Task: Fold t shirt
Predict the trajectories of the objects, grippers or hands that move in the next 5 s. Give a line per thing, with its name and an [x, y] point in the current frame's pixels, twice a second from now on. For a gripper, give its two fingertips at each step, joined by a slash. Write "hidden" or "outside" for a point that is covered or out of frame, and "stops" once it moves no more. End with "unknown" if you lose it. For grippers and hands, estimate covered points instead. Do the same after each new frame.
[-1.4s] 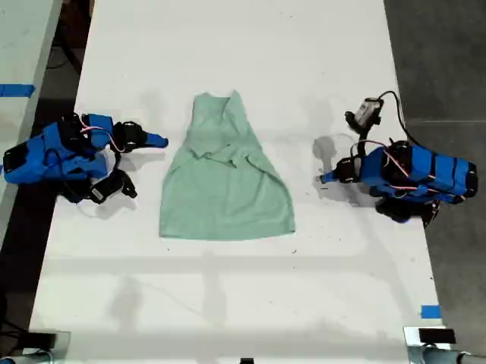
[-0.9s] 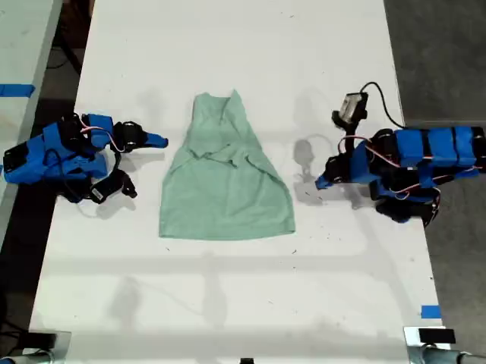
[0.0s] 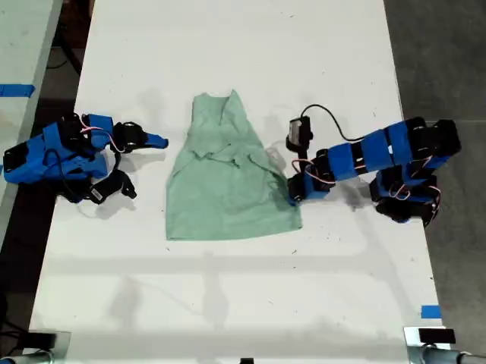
robot's right gripper: [296, 199]/[294, 199] [301, 193]/[301, 194] [263, 190]/[262, 191] [245, 199]/[234, 203] [277, 191]/[270, 192] [314, 193]/[313, 193] [320, 192]/[319, 192] [322, 187]/[321, 187] stops

